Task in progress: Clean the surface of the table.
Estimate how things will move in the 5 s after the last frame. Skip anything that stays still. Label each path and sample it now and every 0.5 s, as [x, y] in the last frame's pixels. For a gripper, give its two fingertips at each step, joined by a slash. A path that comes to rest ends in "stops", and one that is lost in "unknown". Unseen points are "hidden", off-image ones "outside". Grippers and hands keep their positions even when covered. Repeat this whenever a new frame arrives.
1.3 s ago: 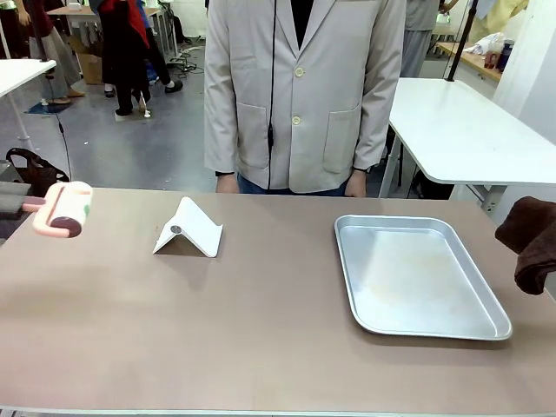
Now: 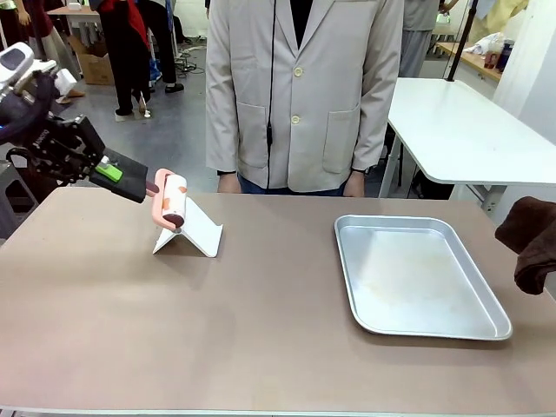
pink lint roller with black handle: [146, 189] [147, 189] [149, 188] [159, 181] [175, 182] [190, 195] [192, 202] [195, 209] [196, 211] stops
brown cloth: [533, 241] [533, 241] [521, 231] [428, 218] [337, 224] [314, 246] [315, 253] [315, 259] stops
robot's left gripper: [120, 180]/[113, 186] [123, 182]/[117, 187] [124, 180]/[117, 186] [136, 163]/[129, 167] [160, 166]/[153, 169] [175, 183]/[168, 186] [178, 190]/[170, 193] [181, 195]/[173, 198] [182, 197]/[174, 200] stops
robot's right gripper: outside outside [550, 213]/[553, 208] [416, 186]/[417, 181] [330, 203]/[330, 199] [313, 231]/[312, 228] [312, 236]/[311, 233] [320, 248]/[319, 245] [324, 250]/[323, 247] [323, 245]/[322, 242] [323, 245]/[322, 242]

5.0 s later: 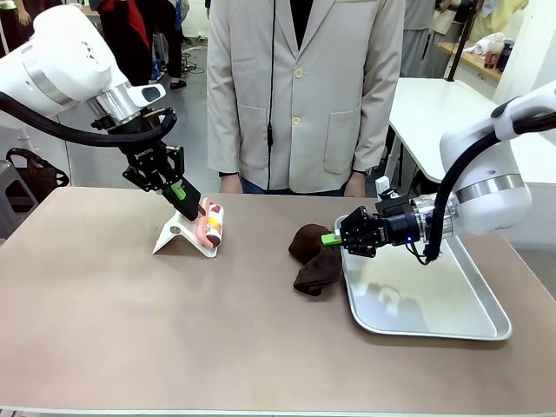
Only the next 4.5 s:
brown cloth: [316, 259] [316, 261] [316, 262] [319, 263] [323, 265] [329, 268] stops
robot's left gripper: [183, 200]/[175, 203] [189, 197]/[170, 204] [186, 198]/[164, 205] [182, 179]/[147, 192] [169, 160]/[134, 177] [153, 158]/[120, 177] [122, 161]/[91, 184] [79, 179]/[62, 212] [65, 170]/[73, 210] [61, 168]/[71, 208]
robot's right gripper: [323, 245]/[322, 242] [324, 249]/[322, 241] [329, 254]/[324, 233] [333, 256]/[326, 227] [336, 255]/[327, 226] [359, 253]/[332, 234] [373, 245]/[341, 230] [439, 249]/[417, 214] [543, 236]/outside [538, 238]/[554, 183]

